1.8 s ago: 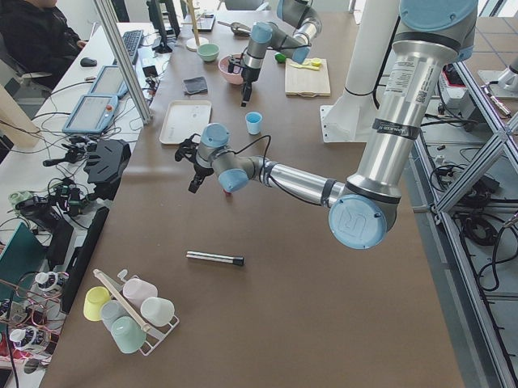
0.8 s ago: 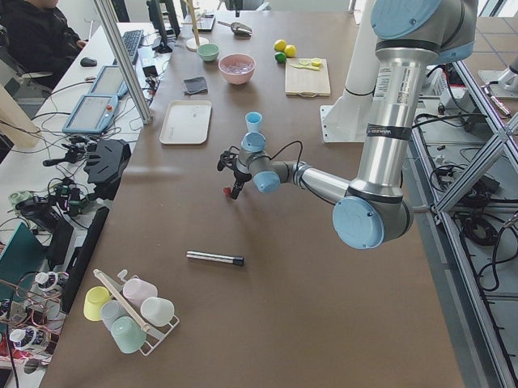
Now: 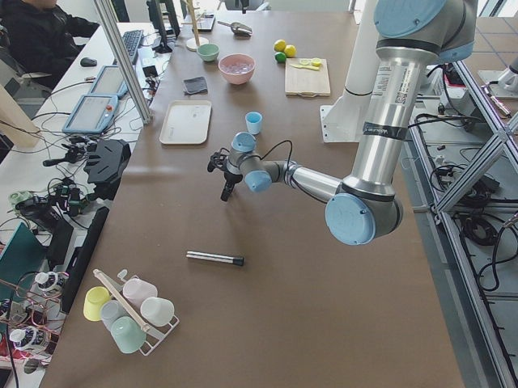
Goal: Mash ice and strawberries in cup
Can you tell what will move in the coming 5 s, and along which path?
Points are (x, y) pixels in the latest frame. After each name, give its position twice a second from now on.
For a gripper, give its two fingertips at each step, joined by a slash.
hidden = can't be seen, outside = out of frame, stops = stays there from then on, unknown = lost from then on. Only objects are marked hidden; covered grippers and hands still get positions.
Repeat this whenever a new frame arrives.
robot's left gripper: (224, 200)/(232, 185) (225, 198)/(229, 189) (221, 185)/(223, 179) (221, 137)/(222, 131) (250, 112)/(250, 106) (261, 110)/(260, 105) (254, 113)/(254, 108) (250, 116)/(250, 112) (248, 119)/(249, 108) (213, 150)/(219, 136) (188, 222)/(198, 205)
robot's right gripper: (244, 15)/(237, 10) (244, 15)/(238, 10) (244, 15)/(238, 10) (244, 15)/(238, 10) (250, 18)/(244, 12) (254, 18)/(248, 12) (257, 18)/(251, 12) (257, 18)/(251, 12) (256, 17)/(250, 11) (254, 17)/(248, 10) (252, 19)/(246, 13)

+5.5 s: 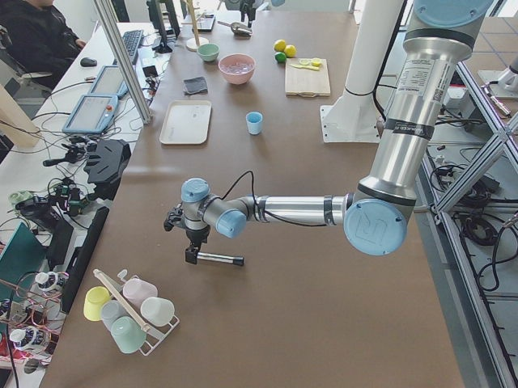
steel muddler with black tip: (215, 258) (215, 258) (215, 259) (215, 260) (215, 262) (201, 235) (188, 206) (182, 170) (199, 114) (216, 81) (234, 90)
robot's left gripper: (194, 262)/(204, 243) (202, 270)/(210, 251) (205, 266)/(209, 258) (206, 263)/(209, 258) (205, 266)/(211, 253) (205, 260)/(208, 254) (190, 233)/(193, 228) (165, 170)/(167, 165) (178, 104)/(179, 99) (217, 72)/(218, 68) (235, 84)/(236, 80)
robot's right gripper: (249, 29)/(243, 23) (249, 32)/(243, 26) (251, 32)/(244, 26) (251, 32)/(244, 26) (250, 32)/(244, 26) (250, 32)/(244, 26) (250, 32)/(244, 26) (251, 32)/(245, 26) (256, 32)/(251, 27) (260, 31)/(256, 26) (262, 26)/(257, 21)

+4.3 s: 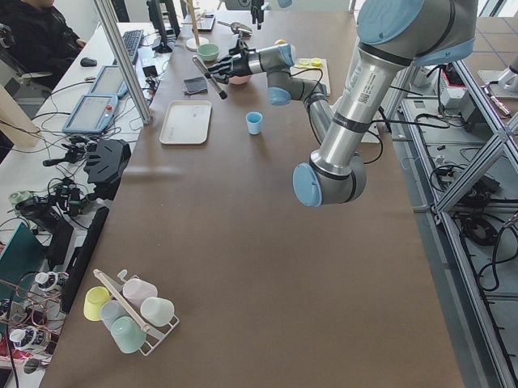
steel muddler with black tip: (210, 78) (227, 87) (243, 95) (245, 92) (246, 88) (247, 90) (247, 98) (237, 114) (219, 137) (201, 161) (209, 218)
robot's left gripper: (203, 78)/(205, 73) (232, 77)/(234, 73) (239, 95)/(240, 91) (242, 101)/(243, 97) (242, 84)/(243, 79) (243, 92)/(244, 88) (243, 100)/(244, 96) (241, 99)/(242, 95) (214, 93)/(215, 89) (190, 152)/(192, 146) (204, 232)/(206, 226)

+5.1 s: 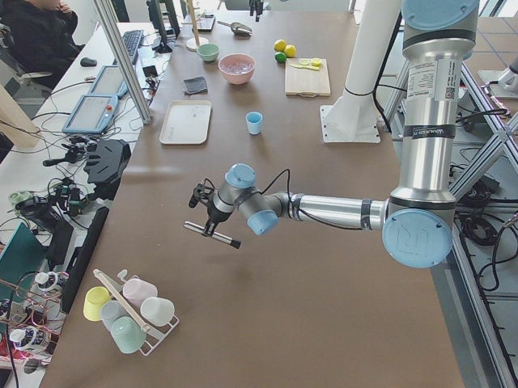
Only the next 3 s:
steel muddler with black tip: (212, 234) (214, 259) (215, 268) stops
robot's left gripper: (206, 245)/(208, 239) (208, 261)/(212, 255) (183, 236)/(192, 214) (170, 181)/(175, 156) (202, 231)/(208, 204) (195, 263)/(203, 235) (197, 269)/(204, 242)
robot's right gripper: (257, 24)/(251, 18) (256, 24)/(251, 18) (256, 24)/(251, 18) (257, 24)/(252, 19) (257, 19)/(253, 13) (253, 15)/(248, 11) (244, 12)/(239, 8)

